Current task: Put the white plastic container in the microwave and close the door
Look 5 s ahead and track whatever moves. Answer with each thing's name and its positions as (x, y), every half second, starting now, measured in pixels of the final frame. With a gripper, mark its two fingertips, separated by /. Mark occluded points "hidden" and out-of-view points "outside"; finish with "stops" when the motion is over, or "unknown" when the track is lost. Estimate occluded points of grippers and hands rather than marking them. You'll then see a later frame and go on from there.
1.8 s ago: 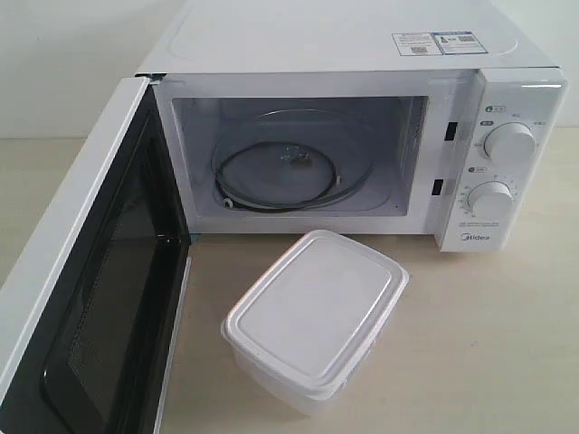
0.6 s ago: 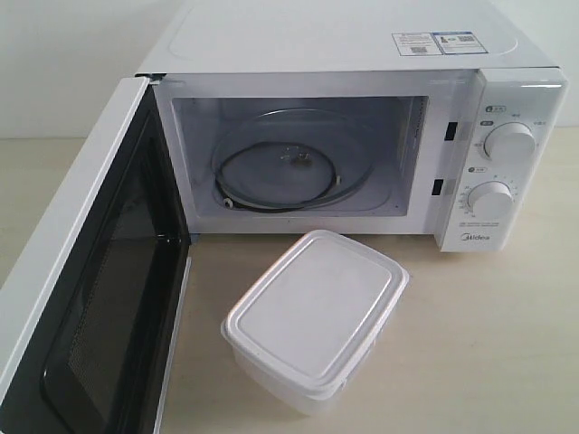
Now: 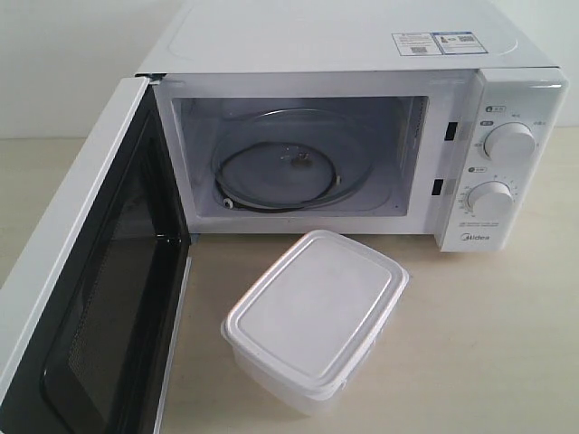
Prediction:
robot's right gripper: outside outside (488, 209)/(488, 209) (445, 272)/(445, 272) (435, 277)/(435, 276) (405, 315)/(406, 315) (389, 346)/(400, 357) (359, 317)/(388, 356) (356, 293)/(385, 335) (335, 306)/(367, 349) (346, 311)/(374, 347)

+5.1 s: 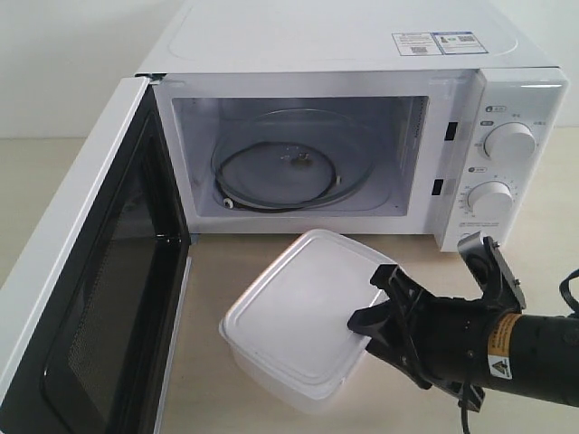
white plastic container: (310, 319) (298, 318) (284, 309) (271, 268) (296, 210) (293, 172) (301, 157) (294, 151) stops
robot's right gripper: (351, 317)/(370, 342) (351, 321)/(356, 326) (340, 307)/(344, 312) (321, 288)/(325, 294) (328, 224)/(331, 231) (291, 193)/(293, 200) (312, 178)/(313, 185) (293, 152)/(295, 159) (300, 154)/(302, 160) (299, 140)/(309, 168) (252, 192)/(252, 192)

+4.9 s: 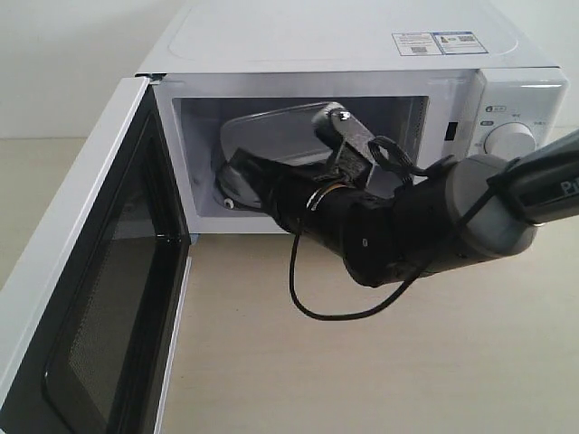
robot's right gripper: (267, 187)/(267, 187) (266, 186)/(266, 186) (256, 165)/(256, 165) (263, 191)/(263, 191) (373, 244)/(373, 244) (423, 198)/(423, 198) outside outside outside outside outside

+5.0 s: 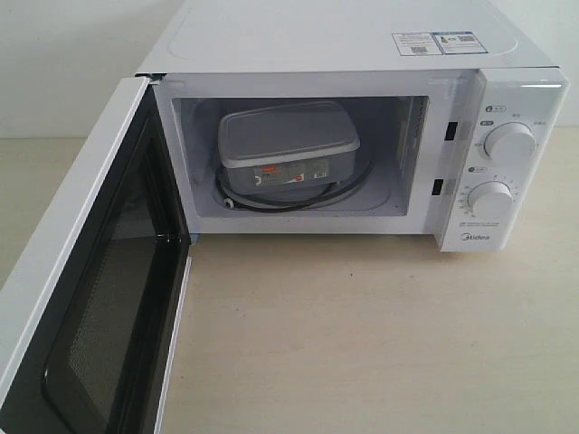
white microwave door: (98, 285) (98, 285) (98, 285) (98, 285) (98, 285) (98, 285) (98, 285) (132, 286) (221, 278) (312, 219) (314, 188)
robot's left gripper: outside outside outside outside outside outside outside (42, 236)/(45, 236) (168, 189)/(170, 189) (226, 161)/(228, 161) (222, 155)/(225, 155)

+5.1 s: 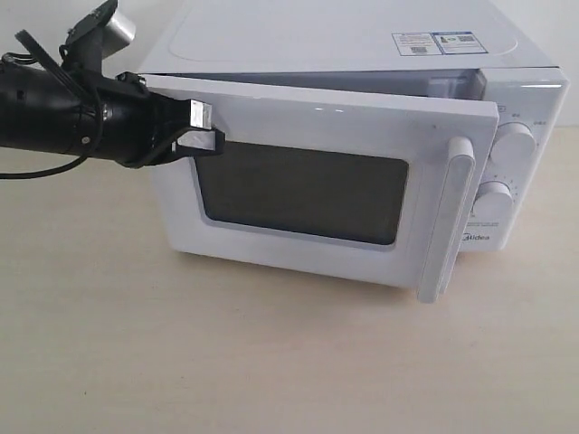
white microwave door: (315, 183) (309, 172) (308, 170) (308, 170) (308, 170) (308, 170) (308, 170) (308, 170) (307, 168) (305, 164) (305, 163)
robot's left gripper: (224, 147)/(226, 147) (223, 116)/(225, 116) (228, 111)/(231, 111) (141, 116)/(144, 116) outside (54, 118)/(58, 119) (68, 108)/(72, 108) stops
robot's right gripper: outside outside outside outside outside outside (443, 155)/(443, 155) (410, 129)/(411, 129) (376, 118)/(377, 118) (392, 110)/(393, 110) (378, 105)/(379, 105)

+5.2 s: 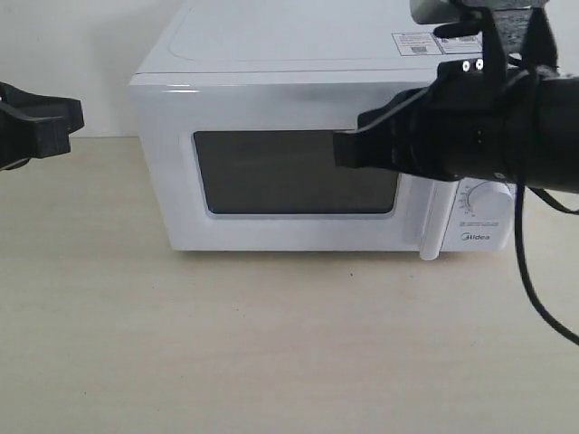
robot's left gripper: (72, 110)/(75, 110) (71, 109)/(74, 110) (69, 108)/(72, 108) (69, 108)/(72, 108) (69, 108)/(72, 108) (68, 107)/(71, 108) (68, 107)/(71, 108) (68, 107)/(71, 108) (67, 107)/(70, 107) (66, 106)/(70, 107) outside
robot's right gripper: (363, 124)/(363, 124) (350, 118)/(351, 118) (493, 50)/(494, 50) outside outside outside outside outside outside stops

